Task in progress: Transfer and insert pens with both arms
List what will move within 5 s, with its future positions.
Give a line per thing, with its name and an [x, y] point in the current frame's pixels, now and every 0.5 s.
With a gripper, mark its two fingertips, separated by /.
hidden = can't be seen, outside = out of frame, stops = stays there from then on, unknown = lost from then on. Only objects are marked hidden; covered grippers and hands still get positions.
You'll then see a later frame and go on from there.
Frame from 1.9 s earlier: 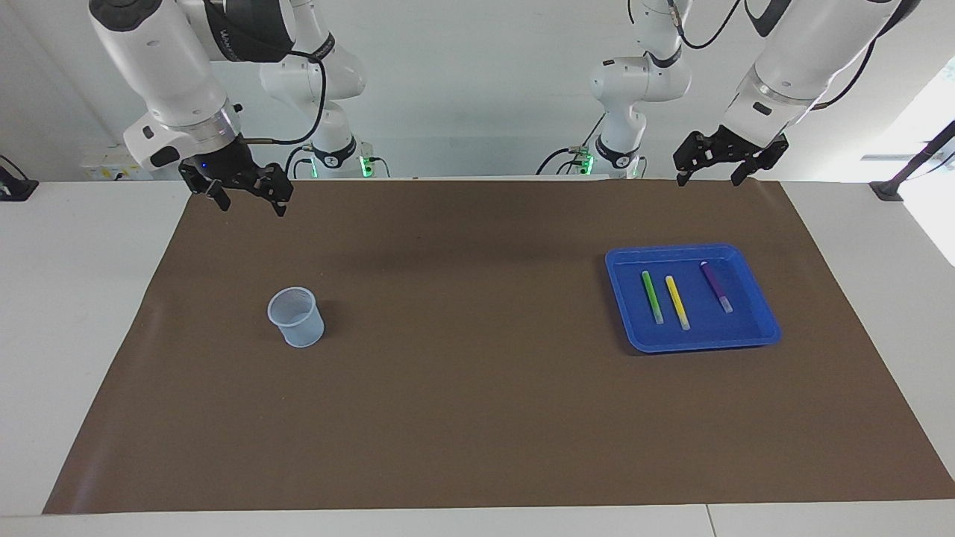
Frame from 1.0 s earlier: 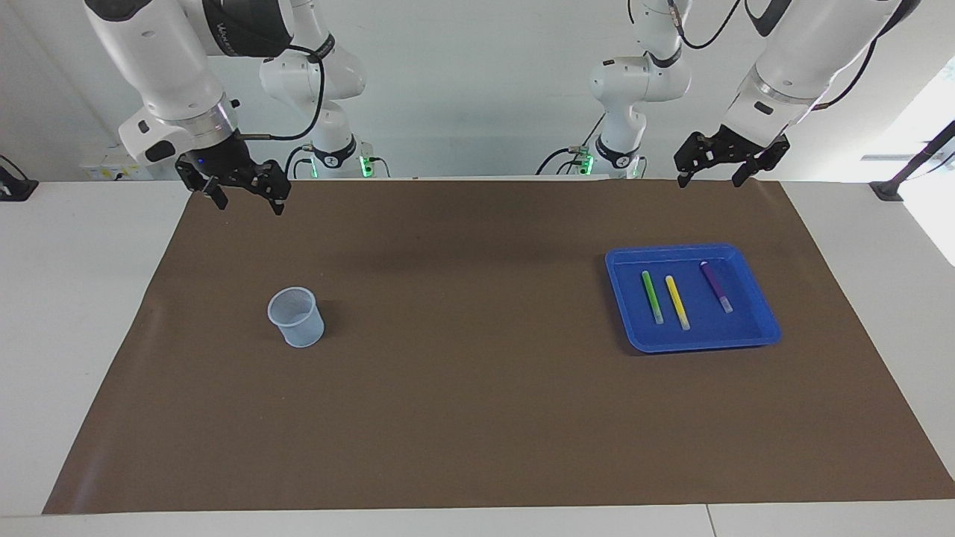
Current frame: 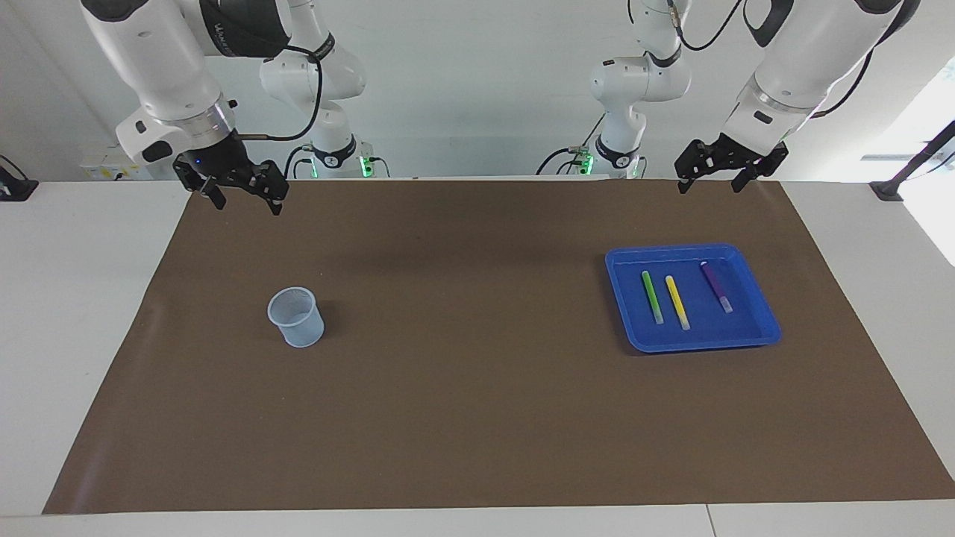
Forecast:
purple pen: [716, 286] [716, 286] [716, 286] [716, 286] [716, 286] [716, 286] [715, 287] [719, 285] [714, 276] [654, 254] [569, 221]
robot's left gripper: [685, 189]/[734, 187] [708, 221]/[751, 218] [706, 268]/[744, 267] [702, 282]/[738, 281] [702, 293]/[736, 293] [705, 298]/[733, 297] [714, 300]/[724, 299] [716, 300]/[723, 299] [720, 290]/[726, 289] [660, 272]/[665, 268] [576, 233]/[578, 226]
robot's right gripper: [224, 205]/[276, 210] [224, 205]/[276, 210] [223, 205]/[275, 211] [223, 205]/[275, 211] [223, 205]/[275, 211] [223, 205]/[275, 211] [223, 205]/[275, 211] [224, 205]/[277, 210] [225, 205]/[277, 210] [230, 205]/[282, 210] [265, 205]/[315, 203]

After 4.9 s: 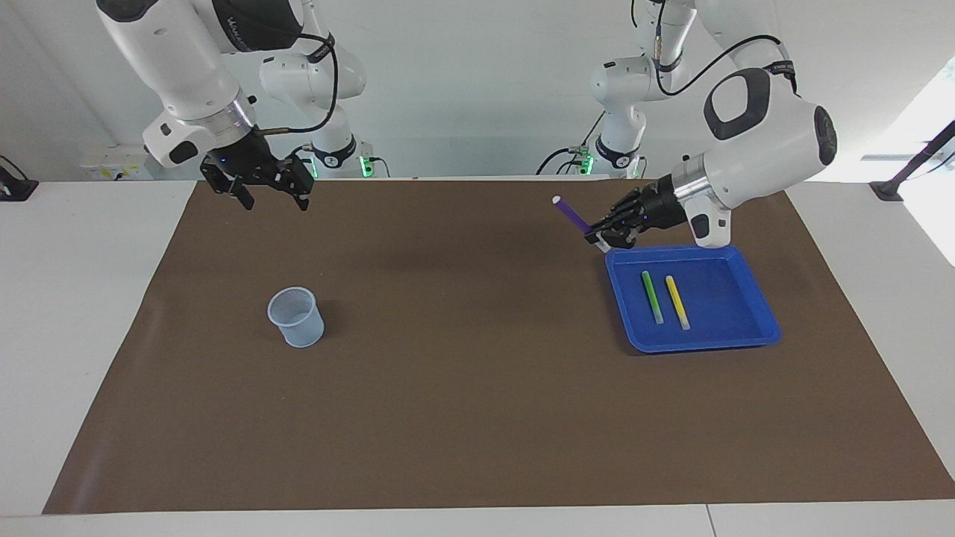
purple pen: [580, 224] [510, 208] [479, 207] [460, 206] [457, 206] [457, 206] [458, 206] [452, 210] [380, 239] [300, 264] [276, 288]
robot's left gripper: [590, 240]/[592, 234] [518, 222]/[519, 215] [478, 220]/[478, 212] [466, 217]/[465, 210] [465, 218]/[463, 211] [465, 218]/[463, 211] [466, 220]/[464, 212] [473, 226]/[466, 206] [502, 241]/[485, 201] [557, 252]/[544, 213] [599, 254]/[606, 225]
robot's right gripper: [253, 205]/[304, 206] [322, 204]/[367, 196] [396, 190]/[440, 184] [425, 203]/[469, 198] [428, 201]/[472, 196] [431, 201]/[471, 197] [448, 204]/[457, 203] [442, 207]/[451, 206] [382, 235]/[391, 235] [290, 263]/[300, 262] [263, 287]/[272, 286]

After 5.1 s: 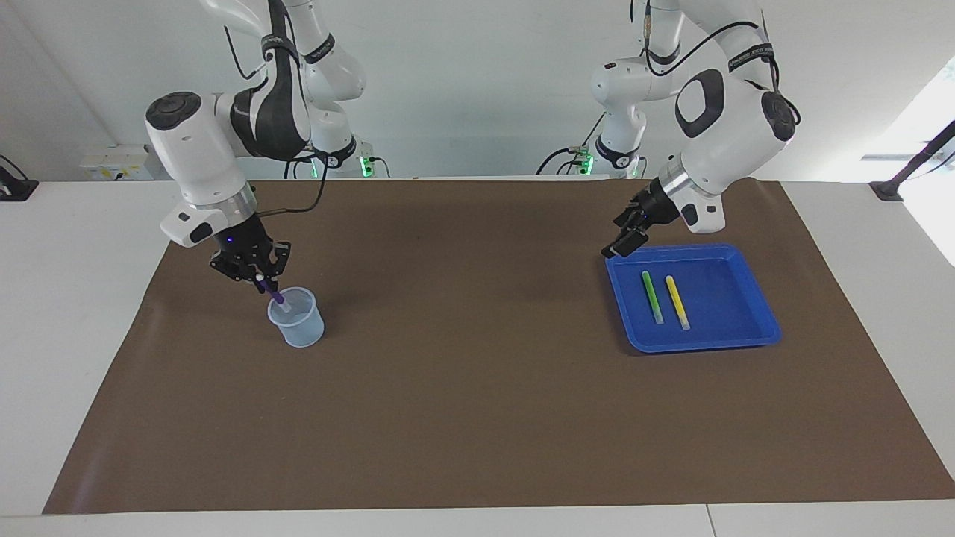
purple pen: [273, 291] [279, 298] [287, 303] [297, 322] stops
yellow pen: [677, 303] [677, 303] [677, 303] [677, 303] [677, 303] [677, 303] [682, 303] [683, 303] [689, 298] [683, 286] [647, 268]
robot's left gripper: [606, 255]/[615, 226] [640, 244]/[675, 233] [664, 277]/[705, 275] [668, 305]/[707, 304] [676, 310]/[708, 309] [672, 307]/[701, 307] [677, 308]/[690, 308] [680, 308]/[687, 308] [685, 305]/[692, 305] [685, 294]/[691, 293] [646, 275]/[650, 272]
robot's right gripper: [264, 290]/[274, 289] [271, 298]/[280, 297] [277, 303]/[287, 301] [258, 301]/[298, 295] [233, 276]/[284, 269] [232, 238]/[286, 236] [246, 232]/[299, 233] stops

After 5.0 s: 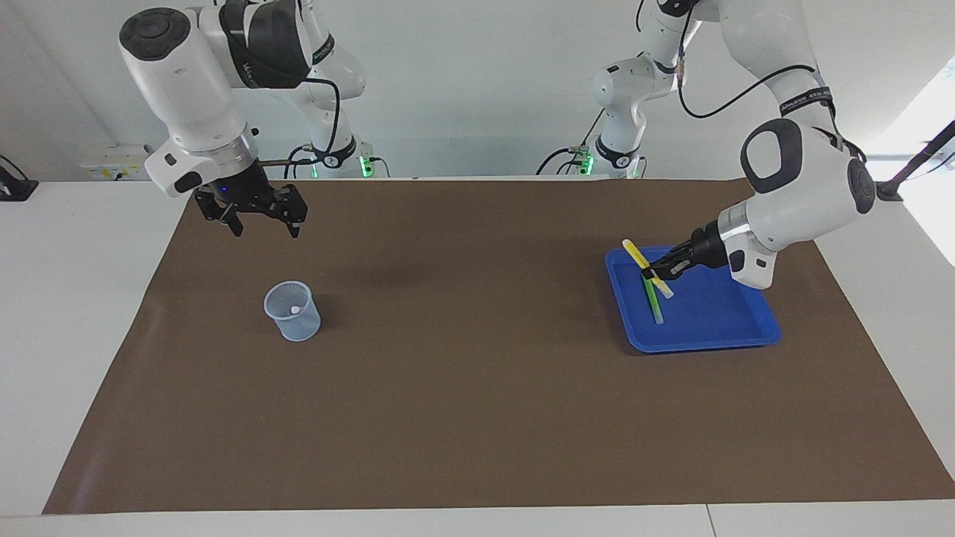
yellow pen: [648, 268] [586, 246] [533, 227] [486, 222] [482, 224] [482, 224] [482, 225] [475, 231] [410, 256] [321, 277] [290, 285]
robot's left gripper: [647, 276]/[651, 272] [583, 253]/[584, 246] [534, 236]/[534, 229] [485, 231]/[485, 224] [483, 233]/[482, 226] [482, 233]/[481, 226] [483, 235]/[482, 228] [486, 239]/[483, 219] [511, 252]/[500, 211] [551, 273]/[544, 237] [598, 278]/[601, 248]
robot's right gripper: [242, 232]/[294, 233] [280, 233]/[328, 231] [377, 219]/[419, 220] [426, 207]/[468, 209] [448, 206]/[490, 207] [450, 210]/[489, 211] [469, 217]/[477, 217] [466, 220]/[474, 220] [411, 247]/[420, 247] [302, 269]/[311, 267] [279, 272]/[289, 270]

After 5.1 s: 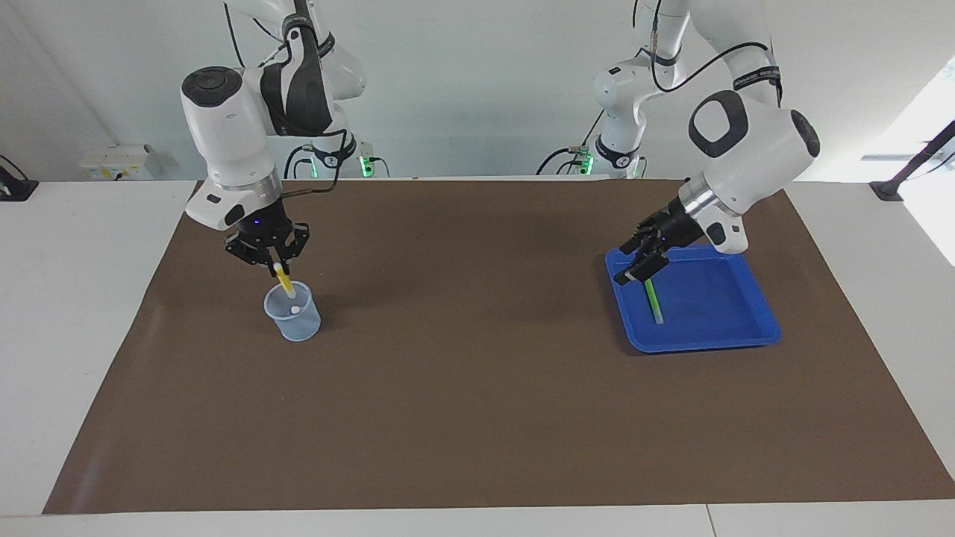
yellow pen: [286, 286] [275, 301] [282, 312] [293, 313] stops
green pen: [652, 297] [652, 297] [652, 297] [652, 297] [652, 297] [655, 297] [659, 295] [667, 275] [633, 260] [578, 244] [524, 230]
robot's left gripper: [622, 282]/[627, 255] [668, 285]/[692, 270] [650, 288]/[688, 288] [640, 298]/[677, 302] [639, 305]/[667, 308] [653, 308]/[659, 309] [656, 307]/[663, 307] [672, 287]/[679, 287] [636, 274]/[640, 271] [586, 258]/[588, 252] [522, 242]/[522, 235]
robot's right gripper: [275, 274]/[284, 273] [261, 292]/[270, 290] [266, 297]/[277, 295] [242, 292]/[290, 283] [238, 253]/[289, 247] [235, 229]/[287, 228] [257, 225]/[309, 226] [252, 224]/[304, 226] [252, 225]/[303, 226] [252, 225]/[303, 227] [268, 226]/[320, 227]

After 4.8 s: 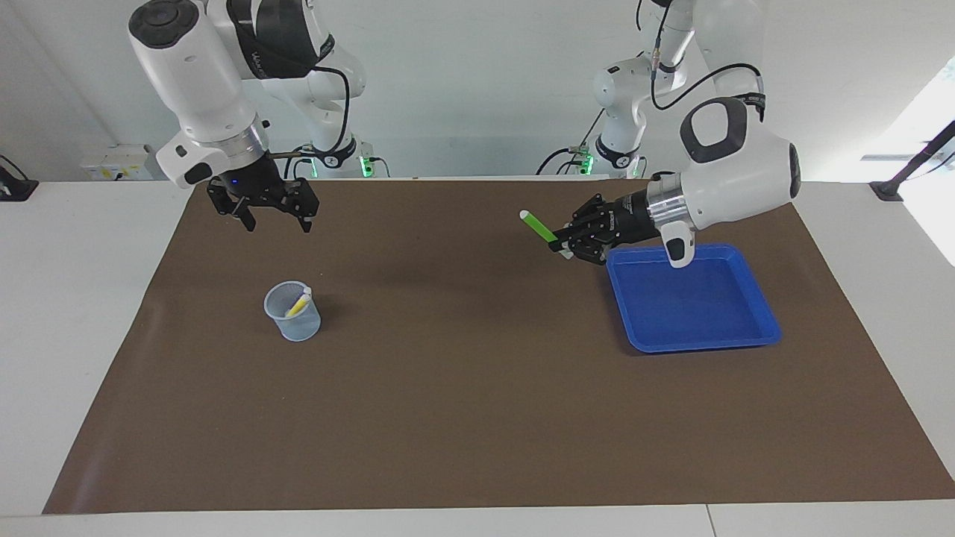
green pen: [546, 234] [499, 225] [460, 218] [460, 219] [460, 219] [460, 219] [460, 219] [461, 221] [462, 223] [445, 231] [374, 248]
robot's left gripper: [555, 249]/[556, 242] [482, 236]/[481, 229] [464, 230]/[463, 223] [464, 231]/[463, 223] [464, 230]/[462, 223] [463, 230]/[462, 223] [464, 232]/[463, 224] [465, 233]/[463, 225] [464, 234]/[463, 226] [478, 247]/[466, 210] [502, 260]/[485, 218]
robot's right gripper: [254, 227]/[306, 228] [294, 220]/[347, 220] [364, 202]/[411, 201] [413, 184]/[458, 181] [415, 185]/[459, 182] [415, 188]/[459, 186] [422, 202]/[465, 199] [437, 211]/[459, 208] [446, 214]/[454, 213] [441, 218]/[450, 217] [362, 244]/[371, 242]

